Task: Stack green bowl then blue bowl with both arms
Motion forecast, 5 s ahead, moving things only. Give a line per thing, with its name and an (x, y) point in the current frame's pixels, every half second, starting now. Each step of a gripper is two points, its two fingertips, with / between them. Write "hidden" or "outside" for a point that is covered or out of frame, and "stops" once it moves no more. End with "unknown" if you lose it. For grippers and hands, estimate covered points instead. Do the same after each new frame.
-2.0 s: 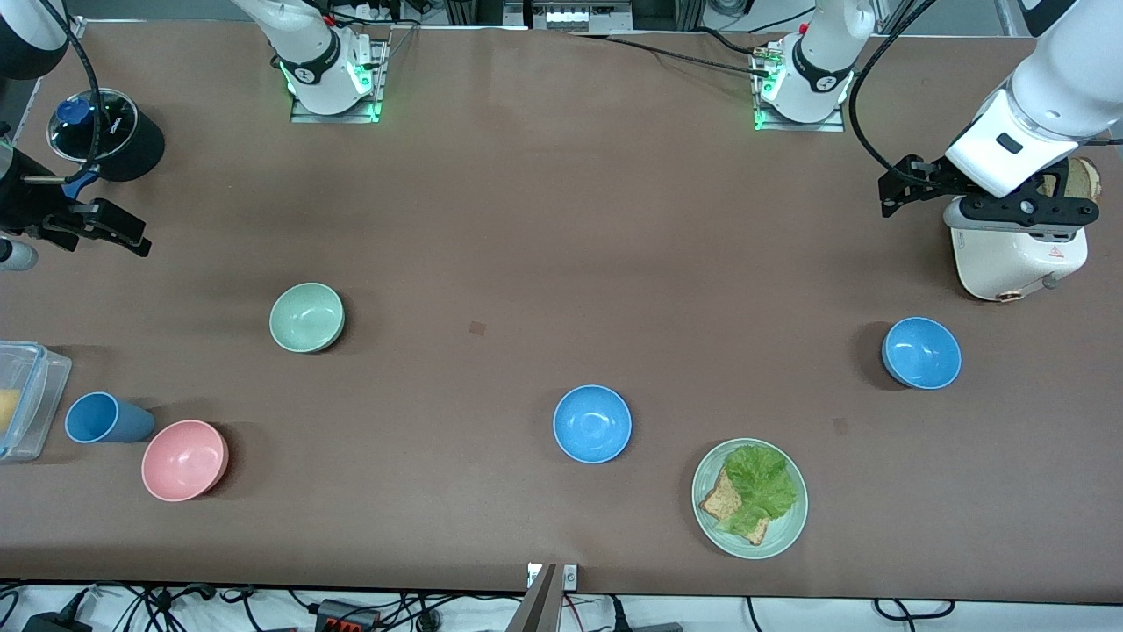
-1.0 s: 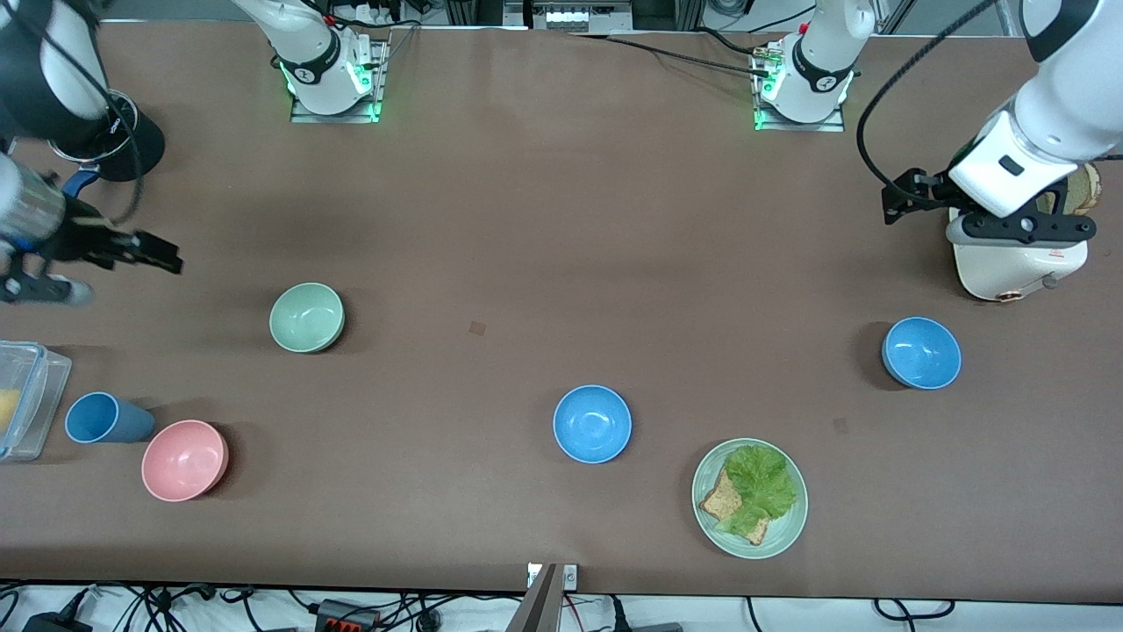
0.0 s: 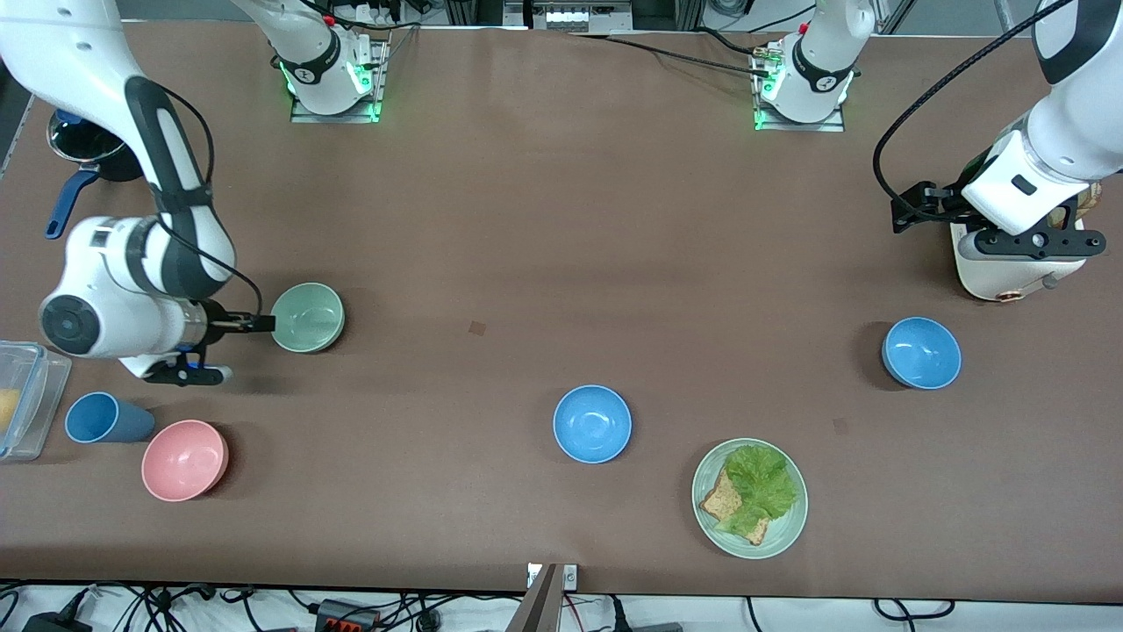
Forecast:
green bowl: (307, 318) (307, 318) (325, 315) (396, 301) (514, 278) (546, 276) stops
blue bowl: (921, 353) (921, 353) (921, 353) (921, 353) (921, 353) (921, 353) (921, 353) (921, 353) (913, 351) (896, 349) (861, 332)
robot's left gripper: (897, 227)/(964, 228) (895, 232)/(962, 233) (902, 241)/(968, 241) (905, 250)/(969, 249) (971, 297)/(1032, 302) (940, 340)/(989, 347) (930, 350)/(977, 355) (925, 352)/(963, 357) (930, 354)/(946, 356) (927, 358)/(930, 358) (898, 343)/(900, 344)
robot's right gripper: (224, 320)/(271, 322) (262, 323)/(287, 324) (278, 319)/(280, 319) (351, 308)/(353, 308) (475, 281)/(477, 281) (513, 276)/(515, 276) (510, 279)/(533, 279) (406, 302)/(463, 307) (271, 325)/(333, 336) (151, 331)/(217, 341) (51, 295)/(123, 300)

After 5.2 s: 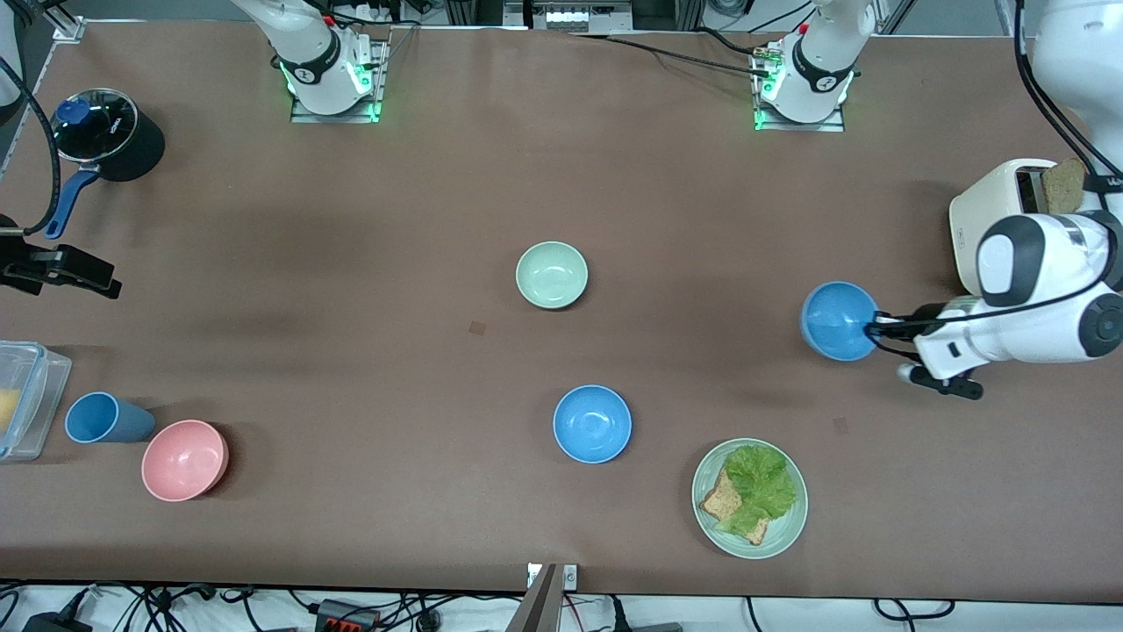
blue bowl: (840, 321) (742, 307) (643, 292) (590, 283) (567, 277) (565, 277) (560, 277) (553, 277) stops
robot's left gripper: (868, 330)/(870, 330) (763, 304)/(765, 304) (656, 282)/(658, 281) (608, 270)/(610, 269) (593, 263)/(595, 263) (590, 263)/(593, 262) (582, 258)/(584, 257) (578, 264)/(585, 259) (590, 286)/(605, 274) (637, 300)/(660, 288) (719, 324)/(772, 315)
robot's right gripper: (43, 288)/(115, 291) (57, 271)/(127, 274) (80, 254)/(147, 256) stops

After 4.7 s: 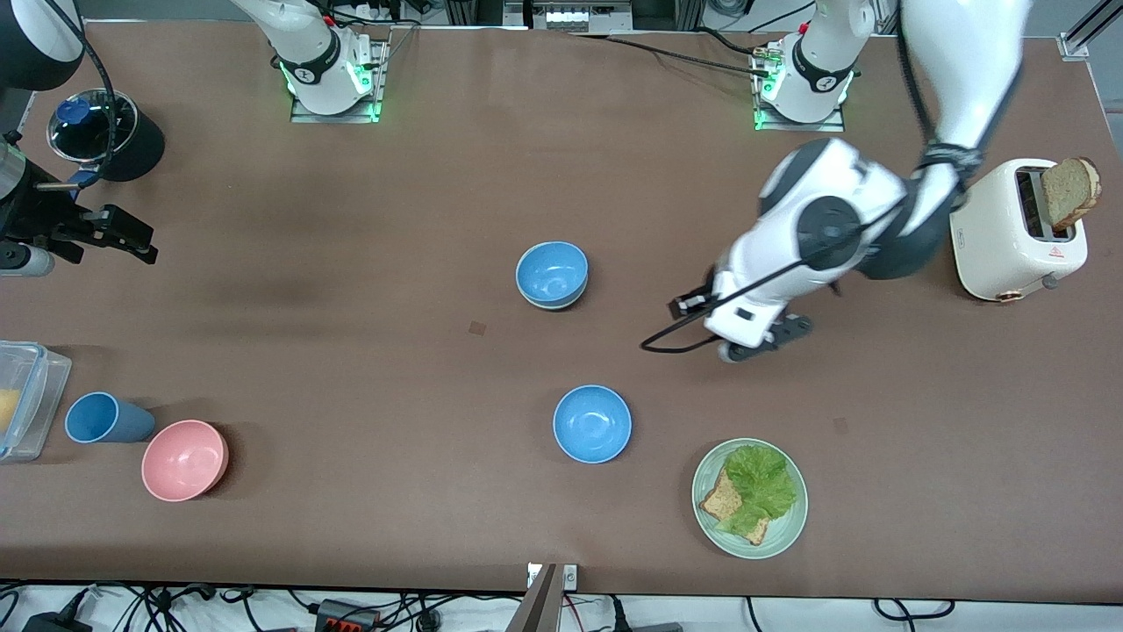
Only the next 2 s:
robot's left gripper: (677, 309)/(711, 296) (782, 341)/(835, 339) (880, 330)/(940, 328) (929, 274)/(998, 278) (913, 275)/(978, 278)

